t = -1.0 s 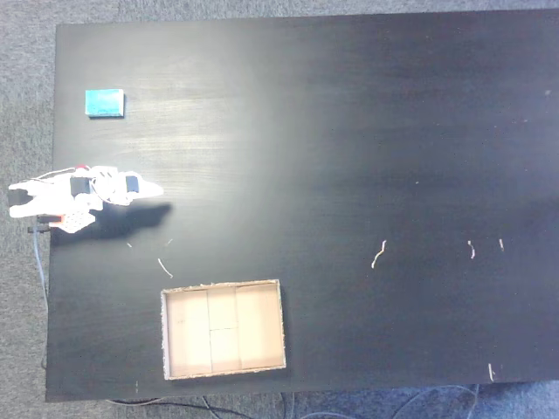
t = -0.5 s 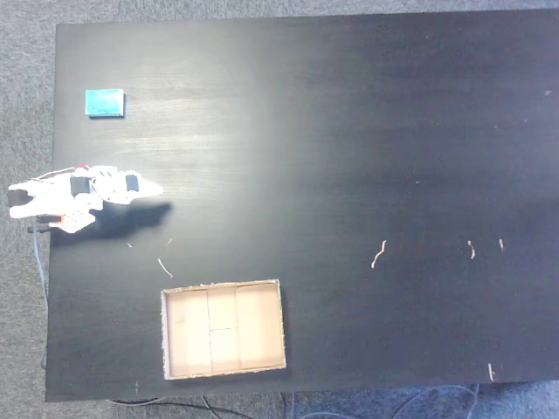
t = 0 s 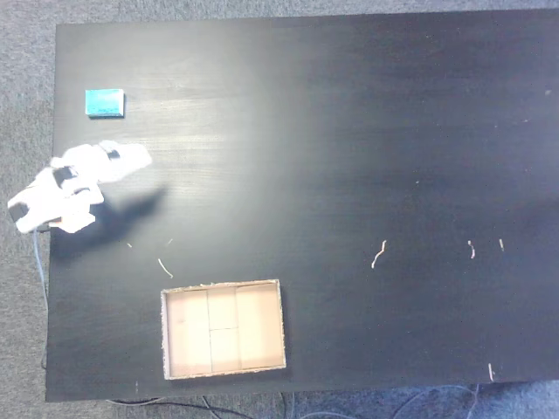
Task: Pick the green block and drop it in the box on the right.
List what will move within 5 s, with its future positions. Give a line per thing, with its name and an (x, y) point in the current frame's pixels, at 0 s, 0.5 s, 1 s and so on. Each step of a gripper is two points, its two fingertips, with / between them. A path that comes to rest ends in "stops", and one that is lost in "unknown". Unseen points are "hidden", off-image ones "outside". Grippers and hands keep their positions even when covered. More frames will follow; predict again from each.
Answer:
green-blue block: (105, 103) (105, 103) (105, 103) (138, 175) (180, 264) (192, 304) (205, 333) stops
gripper: (143, 145)/(144, 143) (110, 114)/(114, 85) (107, 125)/(109, 101) (132, 107)/(136, 91) (171, 275)/(187, 275) (194, 314)/(209, 315) (180, 316)/(209, 323) (125, 158)/(125, 158) (164, 208)/(164, 208) (166, 187)/(166, 187) (164, 186)/(164, 186)

